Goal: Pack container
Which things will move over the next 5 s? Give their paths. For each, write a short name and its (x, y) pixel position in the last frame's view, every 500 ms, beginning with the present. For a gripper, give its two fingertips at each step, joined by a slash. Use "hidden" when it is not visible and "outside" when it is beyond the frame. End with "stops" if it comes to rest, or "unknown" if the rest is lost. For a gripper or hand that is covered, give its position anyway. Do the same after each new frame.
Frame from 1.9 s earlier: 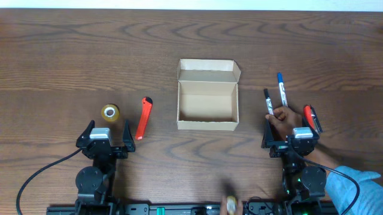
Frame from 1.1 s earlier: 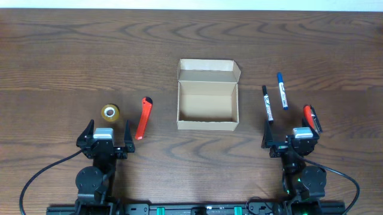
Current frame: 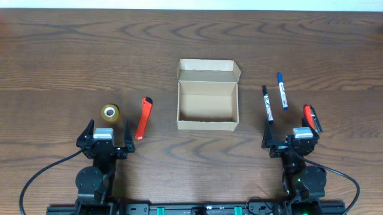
robot's right gripper: (266, 121)/(299, 118) (266, 121)/(299, 118) (266, 121)/(299, 118) (266, 121)/(299, 118) (266, 121)/(299, 118) (266, 121)/(299, 118) (265, 126)/(297, 125) (261, 110)/(293, 105) (261, 102)/(290, 101) (260, 105)/(284, 104) (255, 111)/(277, 109)

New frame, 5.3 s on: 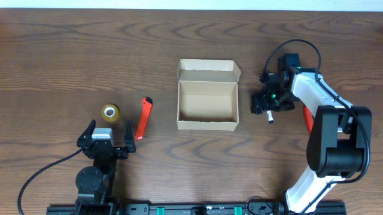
black-capped marker: (267, 104) (267, 104) (263, 105) (260, 103) (234, 101) (209, 101) (208, 105) (209, 112) (209, 118) stops
robot's right gripper: (253, 111)/(274, 108) (256, 109)/(270, 107) (262, 108)/(262, 108) (260, 108)/(260, 108) (249, 68)/(249, 68) (211, 103)/(211, 103) (211, 103)/(211, 103) (212, 114)/(212, 114) (213, 122)/(213, 111) (244, 61)/(268, 46) (292, 64)/(315, 67)

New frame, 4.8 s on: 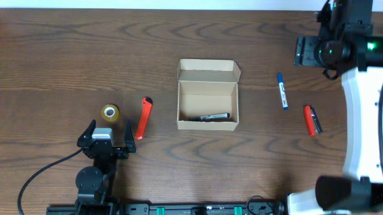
blue-capped marker: (282, 91) (282, 91) (282, 91) (282, 91) (281, 91) (253, 82) (215, 80) (207, 96) (209, 103) (210, 107) (210, 107)
robot's right gripper: (297, 53)/(326, 55) (280, 80)/(300, 82) (275, 93)/(294, 92) (274, 99)/(290, 98) (282, 98)/(282, 98) (271, 79)/(271, 79) (218, 90)/(218, 90) (213, 104)/(213, 104) (219, 109)/(219, 109) (218, 112)/(218, 104) (245, 73)/(255, 63)

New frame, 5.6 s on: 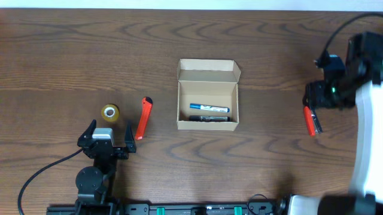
red stapler: (312, 120) (312, 120) (312, 120) (312, 120) (312, 120) (310, 119) (308, 119) (275, 88) (217, 87) (216, 98) (214, 109)
robot's right gripper: (305, 101)/(327, 100) (299, 116)/(328, 113) (296, 120)/(322, 117) (301, 118)/(326, 116) (304, 119)/(316, 118) (310, 117)/(310, 117) (306, 116)/(307, 116) (272, 86)/(273, 85) (214, 86)/(215, 85) (211, 103)/(211, 102) (211, 113)/(211, 109)

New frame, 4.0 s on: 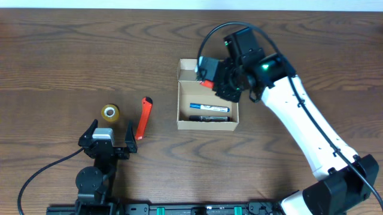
blue-capped marker: (209, 107) hidden hidden (209, 96) stops
red stapler: (217, 87) (216, 98) (214, 109) (213, 113) stops
robot's left gripper: (98, 120)/(130, 123) (98, 120)/(130, 123) (98, 120)/(130, 123) (98, 120)/(130, 123) (99, 129)/(128, 125) (114, 117)/(142, 113) (129, 108)/(157, 114) (133, 111)/(159, 117) (137, 106)/(161, 111) (139, 119)/(159, 122) (148, 122)/(151, 122)
robot's right gripper: (214, 86)/(215, 85) (211, 103)/(211, 102) (211, 113)/(211, 109) (209, 107)/(213, 89) (266, 64)/(295, 46) (345, 69)/(380, 79) (318, 97)/(346, 108) (309, 95)/(336, 104) (305, 95)/(332, 103) stops

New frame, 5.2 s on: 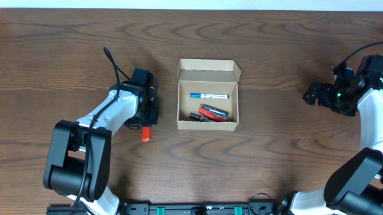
orange-red utility knife: (147, 120) (165, 92) hidden hidden (203, 118) (206, 122) stops
robot's left gripper: (150, 122)/(152, 122) (166, 91)/(169, 92) (210, 107)/(210, 110) (215, 103)/(215, 105) (207, 108)/(208, 111) (205, 105)/(208, 122) (180, 75)/(198, 100) (86, 80)/(114, 82) (106, 109)/(131, 110) (111, 112)/(135, 112) (113, 109)/(137, 109)

